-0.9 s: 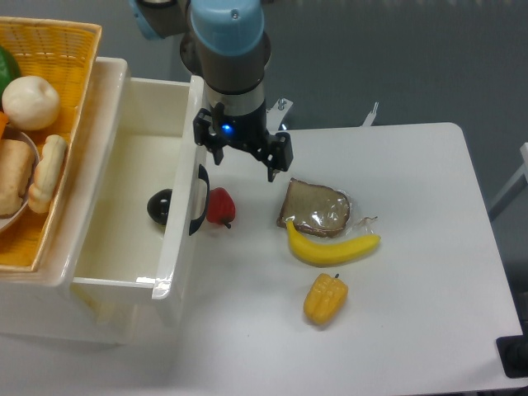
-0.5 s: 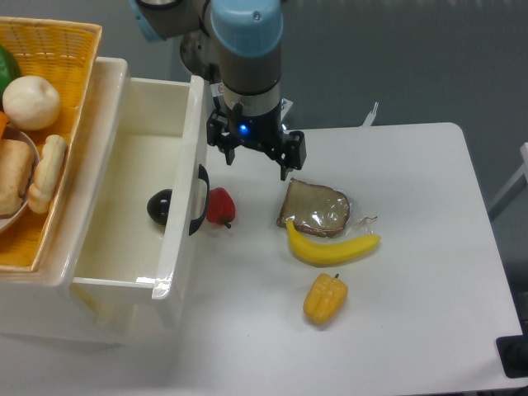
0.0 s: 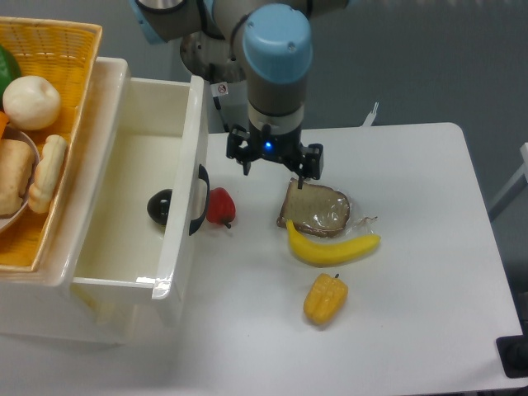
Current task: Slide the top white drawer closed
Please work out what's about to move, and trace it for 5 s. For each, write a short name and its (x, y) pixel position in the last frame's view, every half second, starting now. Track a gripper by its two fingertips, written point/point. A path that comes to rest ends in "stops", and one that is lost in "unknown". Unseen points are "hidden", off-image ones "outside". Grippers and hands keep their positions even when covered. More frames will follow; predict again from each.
top white drawer: (144, 188) (144, 188) (144, 188) (142, 188) (133, 187) (123, 186) (114, 184) (106, 182) stops
glossy black round object: (163, 207) (163, 207) (163, 207) (160, 207) (144, 205) (128, 203) hidden hidden hidden hidden hidden
gripper: (296, 184)/(247, 172) (305, 188)/(258, 176) (290, 213)/(245, 209) (276, 218)/(232, 213) (258, 221)/(213, 213) (239, 222)/(194, 211) (217, 224)/(171, 210) (211, 225)/(165, 210) (244, 227)/(197, 215) (304, 225)/(260, 204) (347, 192)/(304, 167)

